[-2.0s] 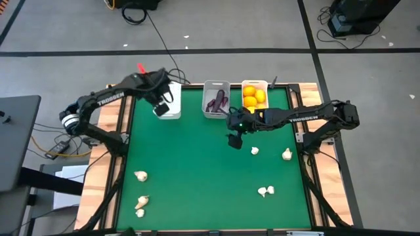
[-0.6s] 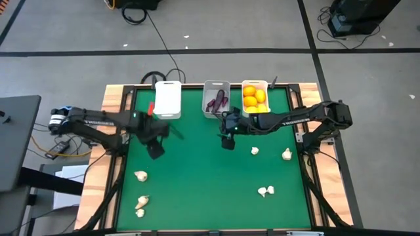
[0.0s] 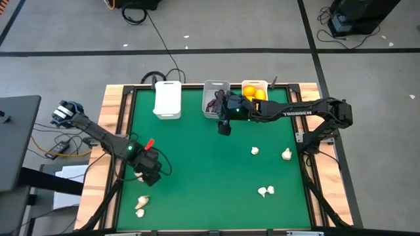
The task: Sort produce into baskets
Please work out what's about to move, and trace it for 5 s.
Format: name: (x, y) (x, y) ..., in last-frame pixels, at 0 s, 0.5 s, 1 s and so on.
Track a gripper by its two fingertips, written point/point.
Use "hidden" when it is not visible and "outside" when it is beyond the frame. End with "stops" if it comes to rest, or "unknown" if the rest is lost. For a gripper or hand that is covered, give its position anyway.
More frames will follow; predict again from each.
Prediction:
garlic bulb: (141, 176) hidden hidden hidden hidden hidden hidden hidden (163, 96) stops
robot's left gripper: (144, 170)/(150, 176) (139, 173)/(146, 181) (141, 171)/(145, 175) (153, 150)/(158, 155) (163, 118)/(167, 123) (162, 94)/(167, 98) (165, 91)/(172, 97) (156, 100)/(164, 107) (159, 134)/(166, 142) (150, 170)/(157, 180) (142, 197)/(148, 208)
robot's right gripper: (211, 120)/(214, 106) (208, 120)/(211, 105) (208, 120)/(211, 105) (210, 121)/(213, 106) (213, 117)/(217, 102) (216, 117)/(220, 102) stops

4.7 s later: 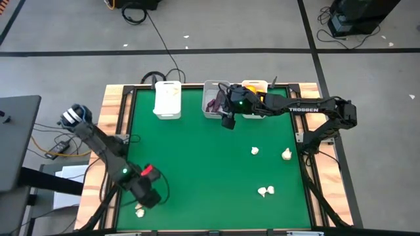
long-stemmed garlic bulb: (142, 201) hidden hidden hidden hidden (175, 115) hidden hidden hidden hidden (173, 92)
robot's left gripper: (148, 186)/(154, 195) (140, 194)/(146, 205) (140, 194)/(144, 204) (155, 167)/(157, 174) (166, 131)/(167, 138) (169, 97)/(171, 104) (164, 87)/(168, 93) (160, 82)/(166, 88) (177, 91)/(182, 98) (205, 104)/(207, 114) (219, 120)/(219, 129)
robot's right gripper: (216, 113)/(221, 99) (217, 115)/(221, 101) (217, 116)/(221, 101) (216, 115)/(220, 101) (232, 126)/(237, 113) (235, 135)/(241, 123) (236, 142)/(243, 130) (235, 141)/(244, 130) (258, 149)/(268, 140) (278, 157)/(288, 147) (280, 159)/(290, 152)

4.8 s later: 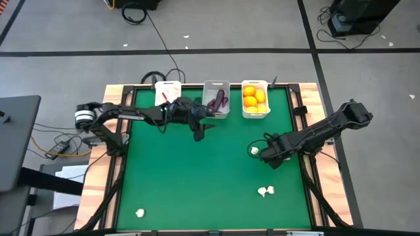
large garlic bulb: (287, 155) hidden hidden hidden (280, 146) (280, 148) hidden (236, 136) (233, 139) (231, 139) (209, 116)
robot's left gripper: (215, 116)/(216, 125) (219, 120)/(220, 130) (220, 121)/(220, 130) (219, 121)/(220, 130) (219, 124)/(220, 133) (219, 126)/(220, 134) (224, 132)/(223, 142) (229, 133)/(228, 143) (231, 135)/(229, 145) (231, 140)/(230, 144) (216, 121)/(216, 122)
robot's right gripper: (281, 159)/(291, 150) (283, 159)/(291, 153) (263, 151)/(264, 150) (264, 146)/(268, 141) (270, 147)/(278, 138) (273, 153)/(280, 146) (257, 144)/(261, 139) (235, 136)/(239, 131) (228, 142)/(231, 136) (226, 144)/(229, 137) (236, 138)/(244, 127)

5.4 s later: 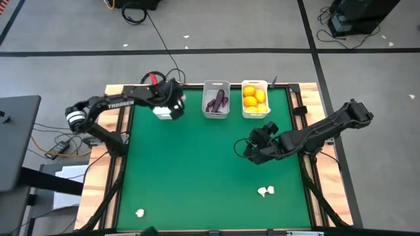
large garlic bulb: (181, 98) hidden hidden hidden (163, 102) stops
small garlic bulb: hidden hidden hidden hidden (231, 151) (227, 153) (223, 154) (222, 149) stops
robot's left gripper: (177, 100)/(177, 100) (161, 94)/(165, 99) (171, 98)/(176, 105) (187, 106)/(191, 115) (203, 115)/(206, 124) (216, 134)/(216, 145) (222, 140)/(220, 150) stops
robot's right gripper: (246, 141)/(255, 130) (250, 147)/(258, 137) (253, 150)/(260, 140) (252, 154)/(259, 146) (241, 153)/(243, 150) (225, 156)/(225, 153) (224, 154)/(223, 151) stops

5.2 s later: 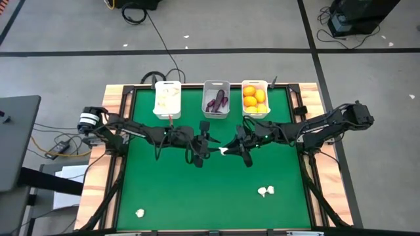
small garlic bulb: (223, 151) (223, 151) (224, 151) (224, 151) (223, 146) (193, 114) hidden hidden hidden (169, 96) (169, 96)
robot's left gripper: (221, 142)/(220, 149) (221, 146)/(220, 152) (222, 147)/(221, 150) (222, 147)/(221, 150) (221, 146)/(221, 147) (190, 111)/(190, 111) (171, 94)/(172, 96) (173, 93)/(177, 98) (196, 109)/(198, 115) (176, 131)/(177, 136) (152, 183)/(153, 188)
robot's right gripper: (224, 153)/(223, 149) (224, 153)/(223, 149) (224, 152)/(224, 149) (224, 153)/(224, 149) (224, 153)/(224, 149) (227, 142)/(232, 133) (228, 146)/(232, 138) (236, 158)/(241, 150) (259, 177)/(263, 168) (234, 173)/(235, 163) (231, 159)/(234, 150)

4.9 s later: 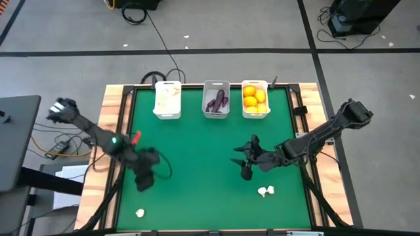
small garlic bulb: (140, 213) hidden hidden hidden hidden hidden (173, 92) hidden (170, 91) stops
robot's left gripper: (154, 174)/(155, 179) (146, 207)/(148, 213) (140, 208)/(144, 217) (137, 209)/(141, 217) (157, 183)/(159, 188) (167, 128)/(169, 132) (169, 96)/(172, 99) (169, 90)/(176, 96) (199, 111)/(202, 121) (207, 136)/(207, 148) (214, 141)/(214, 152)
robot's right gripper: (231, 159)/(234, 150) (232, 157)/(236, 148) (232, 156)/(235, 147) (232, 158)/(234, 149) (231, 159)/(233, 150) (231, 160)/(233, 151) (231, 160)/(233, 151) (237, 152)/(239, 144) (259, 179)/(259, 171) (263, 193)/(264, 185) (261, 196)/(262, 190)

